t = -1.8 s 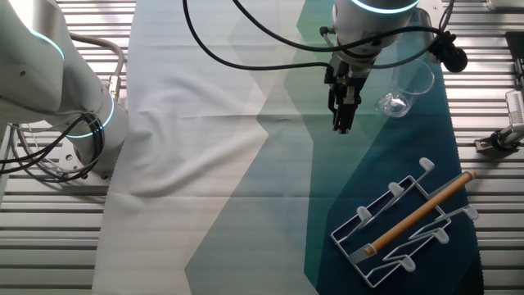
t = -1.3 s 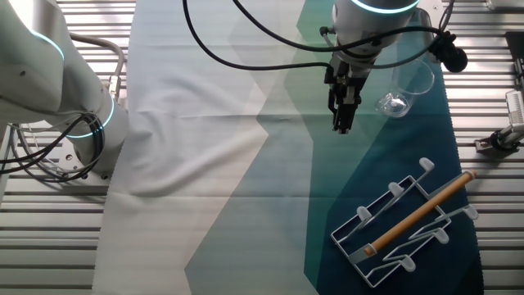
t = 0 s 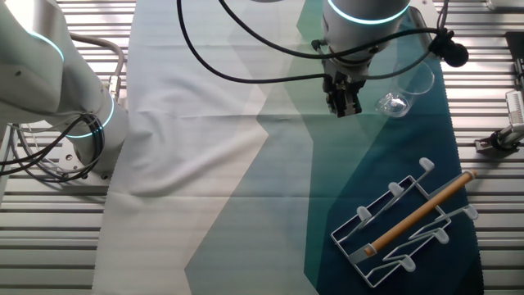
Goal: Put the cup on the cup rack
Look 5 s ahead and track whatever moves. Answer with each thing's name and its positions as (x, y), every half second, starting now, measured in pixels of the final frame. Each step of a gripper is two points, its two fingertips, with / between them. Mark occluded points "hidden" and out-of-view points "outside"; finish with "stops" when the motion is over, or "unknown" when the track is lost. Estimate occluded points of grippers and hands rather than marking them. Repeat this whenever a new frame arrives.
gripper: (333, 103)/(336, 113) (335, 108)/(335, 108) (334, 108)/(334, 108) (346, 104)/(346, 104) (355, 105)/(355, 105) (366, 99)/(366, 99) (375, 90)/(375, 90) (379, 93)/(379, 93) (387, 92)/(387, 92) (386, 96)/(386, 96) (392, 94)/(392, 94)

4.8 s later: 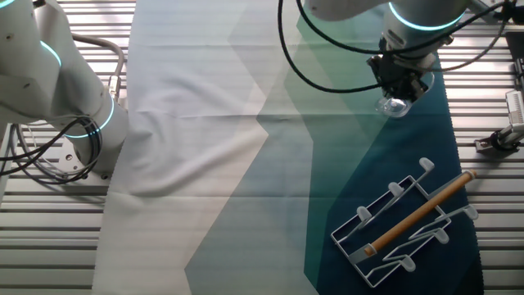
gripper: (389, 95)/(389, 95) (392, 96)/(392, 96) (392, 96)/(392, 96) (386, 95)/(396, 102) (384, 95)/(397, 106) (382, 93)/(395, 104) (382, 95)/(393, 104) (383, 99)/(390, 104) (380, 97)/(392, 107) stops

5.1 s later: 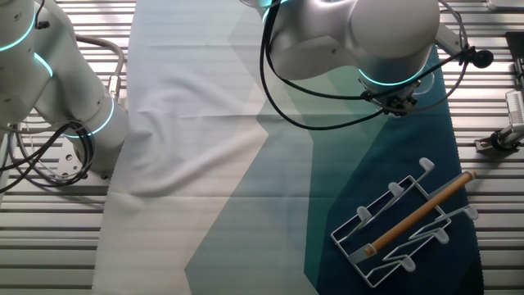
clear plastic cup: (404, 89) (404, 89) (404, 89) (404, 89) (404, 89) (404, 88) (403, 88) (404, 89) (404, 90) (401, 93) (391, 101)
gripper: (379, 98)/(392, 109) (379, 98)/(392, 109) (379, 97)/(392, 108) (381, 96)/(394, 107) (381, 97)/(393, 107) (384, 99)/(390, 104) (384, 100)/(389, 104) (385, 100)/(390, 105) (387, 97)/(392, 101) (386, 96)/(391, 101) (376, 101)/(381, 105)

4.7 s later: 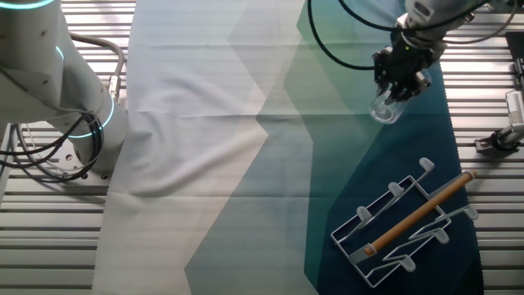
clear plastic cup: (399, 95) (386, 105) (377, 110) (368, 124) (363, 136) (366, 140) (366, 144) (365, 146) (365, 149) (370, 151) (374, 153)
gripper: (382, 98)/(386, 102) (372, 105)/(377, 110) (358, 109)/(364, 114) (350, 127)/(355, 132) (345, 137)/(351, 143) (351, 137)/(357, 143) (351, 139)/(357, 145) (351, 141)/(357, 146) (349, 144)/(355, 149) (359, 142)/(366, 148) (361, 145)/(368, 151)

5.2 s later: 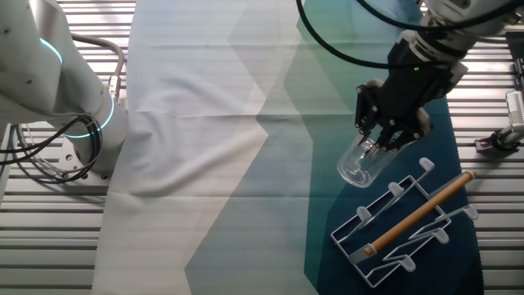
clear plastic cup: (374, 153) (374, 153) (374, 153) (376, 156) (377, 158) (380, 158) (379, 159) (379, 165) (384, 179) (385, 186) (385, 187)
gripper: (361, 146)/(368, 151) (362, 145)/(368, 151) (362, 145)/(368, 151) (362, 146)/(369, 151) (360, 147)/(367, 152) (363, 146)/(369, 151) (363, 146)/(369, 151) (363, 151)/(369, 157) (368, 166)/(375, 172) (371, 173)/(378, 180) (370, 175)/(377, 181)

